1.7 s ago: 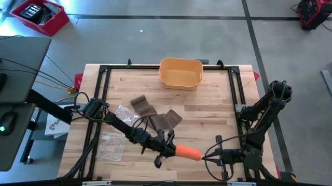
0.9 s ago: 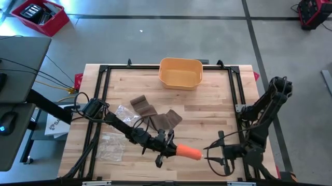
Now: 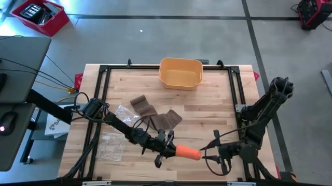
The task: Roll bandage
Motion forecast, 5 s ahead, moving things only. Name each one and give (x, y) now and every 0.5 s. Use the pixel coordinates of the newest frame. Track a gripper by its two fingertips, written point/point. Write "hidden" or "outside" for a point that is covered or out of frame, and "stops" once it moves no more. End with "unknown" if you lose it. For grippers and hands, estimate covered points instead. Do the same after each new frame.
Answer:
orange bandage roll: (188, 152) (187, 151) (186, 146) (189, 140) (191, 141) (198, 151) (200, 160) (200, 161) (201, 162) (196, 156) (190, 145)
robot's left gripper: (183, 154)/(183, 154) (184, 153)/(183, 154) (182, 149)/(180, 154) (174, 147)/(174, 152) (173, 144)/(173, 150) (176, 145)/(176, 151) (184, 148)/(182, 155) (193, 159)/(192, 166) (196, 161)/(196, 162) (199, 147)/(199, 147) (192, 145)/(192, 145)
robot's right gripper: (199, 155)/(198, 149) (196, 148)/(196, 148) (197, 144)/(197, 144) (199, 139)/(199, 139) (201, 138)/(201, 138) (206, 145)/(206, 145) (207, 151)/(207, 151) (207, 151)/(207, 151) (207, 152)/(207, 152) (208, 151)/(208, 151) (197, 144)/(197, 144)

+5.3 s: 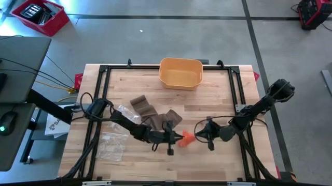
orange bandage roll: (187, 138) (189, 138) (187, 133) (187, 134) (186, 136) (188, 141) (193, 147) (199, 154) (196, 142) (196, 139) (197, 137)
robot's left gripper: (185, 138)/(185, 138) (186, 136)/(186, 136) (177, 127)/(178, 128) (174, 125)/(175, 127) (174, 131)/(175, 133) (174, 131)/(175, 133) (174, 130)/(175, 133) (172, 140)/(173, 143) (171, 137)/(172, 139) (173, 133)/(174, 136) (175, 136)/(176, 139)
robot's right gripper: (195, 135)/(195, 135) (201, 136)/(201, 135) (204, 139)/(204, 136) (191, 143)/(190, 140) (189, 141)/(186, 133) (193, 148)/(191, 140) (197, 154)/(196, 149) (203, 160)/(202, 157) (196, 143)/(196, 139) (198, 144)/(197, 138) (200, 141)/(199, 135)

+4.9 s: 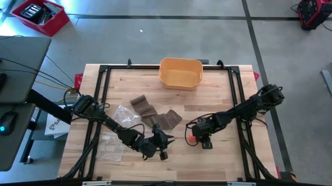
clear plastic bag: (111, 147) (111, 147) (111, 147) (111, 147) (115, 149) (121, 152) (127, 153) stops
robot's left gripper: (174, 136)/(175, 139) (176, 136)/(177, 139) (177, 142)/(177, 145) (159, 144)/(159, 145) (125, 147)/(125, 147) (139, 153)/(139, 153) (148, 145)/(148, 145) (135, 139)/(135, 139) (137, 135)/(137, 135) stops
robot's right gripper: (199, 141)/(199, 135) (197, 138)/(197, 132) (197, 134)/(196, 127) (183, 130)/(184, 123) (175, 137)/(176, 129) (174, 137)/(175, 129) (178, 144)/(178, 136) (174, 137)/(173, 129) (176, 143)/(174, 135) stops

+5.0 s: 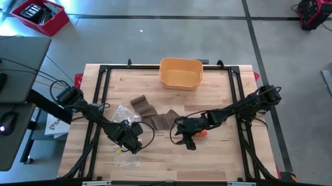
clear plastic bag: (128, 153) (128, 153) (128, 154) (128, 156) (129, 157) (137, 153) (148, 143) (154, 136) (157, 135) stops
robot's left gripper: (136, 136)/(136, 136) (134, 134)/(134, 134) (140, 141)/(140, 141) (145, 134)/(145, 135) (142, 142)/(142, 146) (147, 138)/(147, 142) (155, 130)/(155, 130) (163, 127)/(163, 127) (165, 129)/(165, 130) stops
robot's right gripper: (177, 143)/(175, 135) (177, 142)/(175, 134) (175, 144)/(173, 137) (174, 143)/(172, 135) (173, 141)/(171, 134) (174, 141)/(172, 134) (176, 142)/(175, 134) (169, 137)/(169, 129) (167, 133)/(168, 128) stops

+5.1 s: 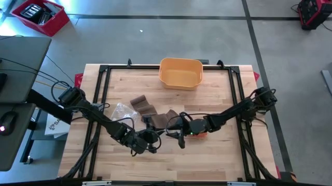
robot's left gripper: (165, 129)/(165, 130) (165, 127)/(165, 128) (165, 127)/(166, 128) (157, 123)/(159, 129) (160, 129)/(162, 134) (159, 129)/(159, 130) (158, 131)/(158, 131) (159, 133)/(159, 133) (160, 131)/(160, 132) (162, 126)/(163, 131) (159, 129)/(159, 132)

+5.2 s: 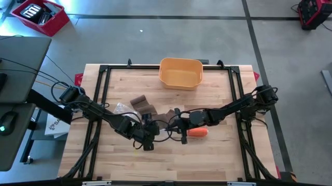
clear plastic bag: (161, 131) (161, 131) (162, 130) (165, 128) (168, 125) (173, 123) stops
robot's left gripper: (158, 130)/(158, 131) (158, 131)/(158, 132) (159, 131)/(159, 131) (164, 124)/(165, 128) (165, 122)/(166, 128) (176, 123)/(177, 129) (177, 124)/(177, 126) (173, 122)/(173, 124) (174, 125)/(173, 130) (179, 125)/(178, 130) (178, 125)/(178, 129)
robot's right gripper: (165, 130)/(165, 129) (165, 132)/(164, 130) (166, 130)/(166, 130) (169, 130)/(169, 130) (172, 126)/(172, 126) (176, 127)/(176, 127) stops

